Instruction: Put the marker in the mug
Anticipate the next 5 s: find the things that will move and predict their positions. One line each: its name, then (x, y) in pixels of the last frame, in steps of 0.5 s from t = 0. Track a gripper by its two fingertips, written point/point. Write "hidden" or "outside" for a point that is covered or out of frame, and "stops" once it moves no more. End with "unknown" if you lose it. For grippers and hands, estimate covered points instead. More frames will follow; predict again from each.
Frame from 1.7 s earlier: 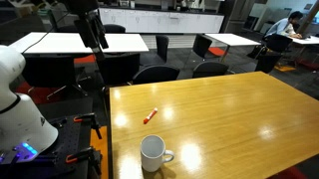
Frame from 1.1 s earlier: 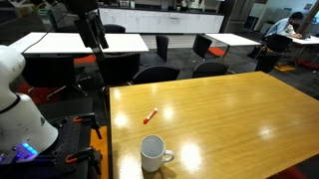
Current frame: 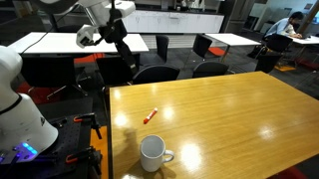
gripper: (136, 71)/(129, 63) (140, 81)/(128, 74) (143, 90)/(131, 83) (144, 100)/(131, 93) (146, 105)/(133, 98) (147, 107)/(134, 100) (146, 107)/(133, 100) (149, 109)/(136, 102) (155, 111)/(142, 105) (158, 115)/(144, 109) (158, 116)/(144, 111)

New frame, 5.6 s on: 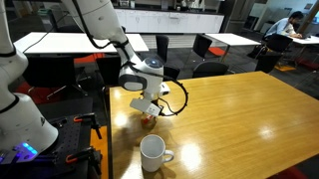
red and white marker: (151, 116) (151, 116) (153, 115) (158, 110) (167, 105) (174, 101) (175, 98) (174, 102) (182, 103) (187, 107) (191, 113)
gripper: (155, 117)/(145, 113) (152, 116)/(149, 115) (155, 115)/(152, 114) (161, 110)/(158, 109) (169, 106)/(166, 106) (177, 102)/(174, 102) (178, 97)/(175, 98) (177, 101)/(175, 102) (185, 103)/(182, 103) (190, 107)/(188, 107) (195, 113)/(193, 112)

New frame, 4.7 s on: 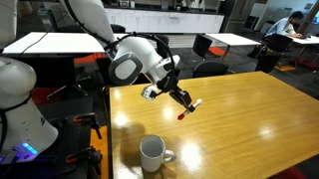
red and white marker: (190, 109) (192, 116) (191, 110) (182, 116) (175, 121) (169, 126) (166, 128) (162, 132) (158, 141) (153, 154) (153, 154)
gripper: (193, 110)/(191, 109) (195, 118)/(193, 116) (194, 111)/(193, 110) (184, 116)/(184, 115) (178, 121)/(179, 120) (169, 129)/(170, 127) (167, 129)/(168, 127) (164, 132)/(165, 129) (158, 139)/(162, 136) (154, 139)/(164, 129) (160, 124)/(170, 114)

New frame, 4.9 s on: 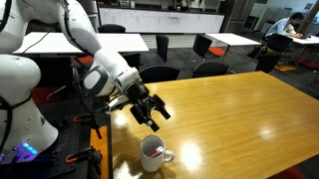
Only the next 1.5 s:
gripper: (158, 128)/(168, 118) (170, 113)/(176, 102) (178, 104)/(177, 93) (173, 101)/(166, 91)

